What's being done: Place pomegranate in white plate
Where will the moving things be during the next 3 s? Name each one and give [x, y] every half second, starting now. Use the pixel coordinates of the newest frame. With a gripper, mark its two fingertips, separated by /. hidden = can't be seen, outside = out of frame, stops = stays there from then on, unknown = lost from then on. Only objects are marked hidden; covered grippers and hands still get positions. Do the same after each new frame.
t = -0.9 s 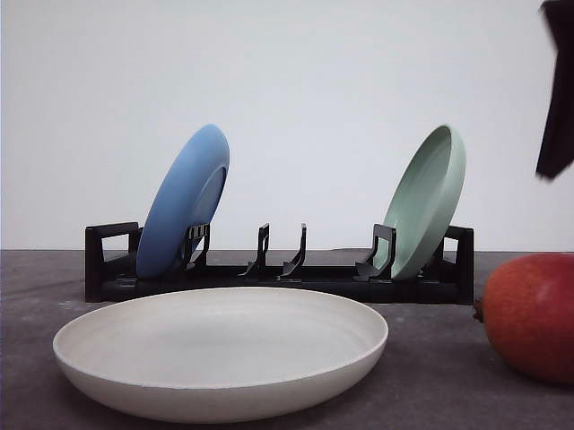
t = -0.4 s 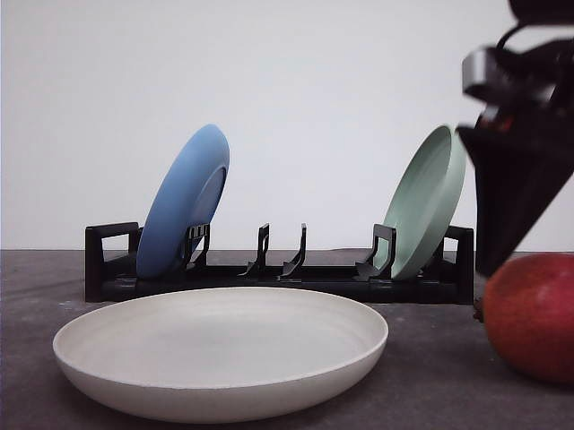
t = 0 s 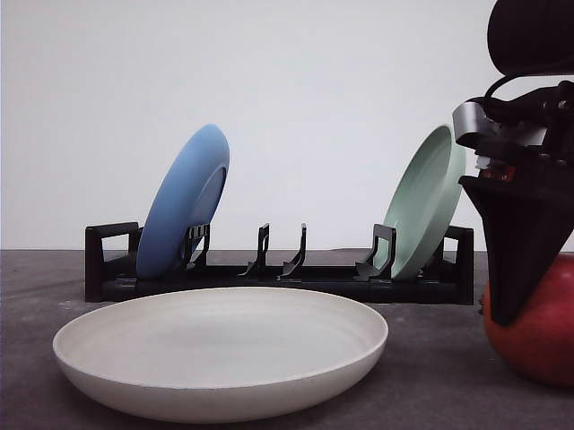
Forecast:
red pomegranate: [552, 320] [400, 213] [238, 303] [235, 305] [233, 307] stops
black robot gripper: [500, 324]/[572, 303] [345, 213]/[455, 204] [179, 311]/[292, 296] [219, 226]/[321, 234] [259, 140]/[350, 173] [360, 114]/[434, 153] [506, 116]/[557, 154]

